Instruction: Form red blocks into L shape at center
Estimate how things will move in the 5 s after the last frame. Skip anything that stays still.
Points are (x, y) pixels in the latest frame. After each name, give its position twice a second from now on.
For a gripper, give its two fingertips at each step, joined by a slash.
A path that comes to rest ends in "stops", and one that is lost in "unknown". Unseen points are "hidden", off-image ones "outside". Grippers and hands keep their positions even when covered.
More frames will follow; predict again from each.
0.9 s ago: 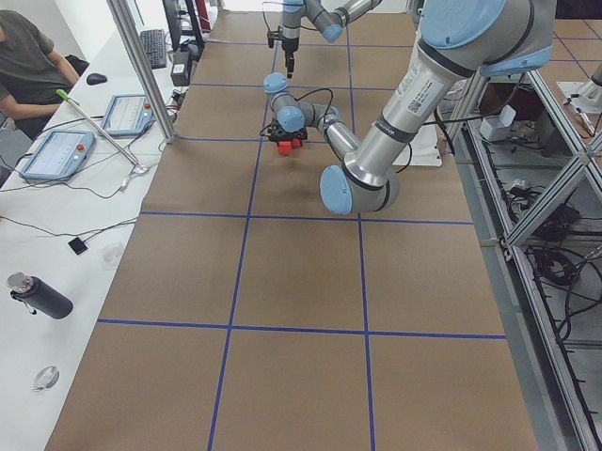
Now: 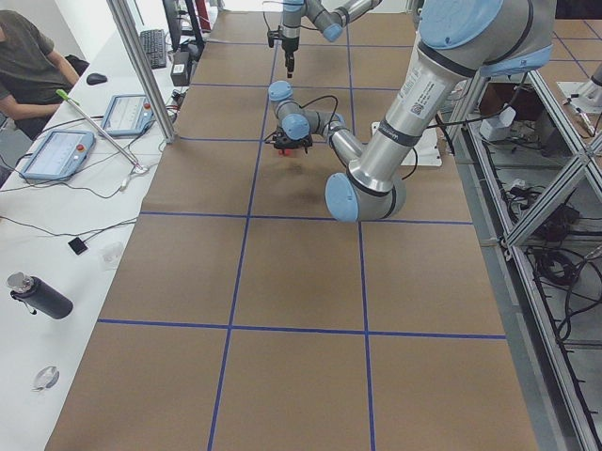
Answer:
robot's left gripper: (306, 153)/(285, 153) (307, 152)/(286, 152) (307, 149)/(286, 150) (306, 148)/(286, 148) (305, 148)/(285, 148) (308, 155)/(287, 153) (312, 164)/(291, 157) (308, 187)/(292, 171) (296, 226)/(288, 203) (271, 278)/(272, 248) (266, 285)/(268, 255)
robot's right gripper: (289, 78)/(287, 67) (289, 78)/(287, 67) (289, 78)/(287, 67) (289, 78)/(287, 68) (289, 78)/(287, 68) (289, 78)/(287, 68) (288, 78)/(287, 68) (288, 71)/(287, 61) (281, 39)/(280, 31) (276, 17)/(273, 10) (276, 15)/(274, 8)

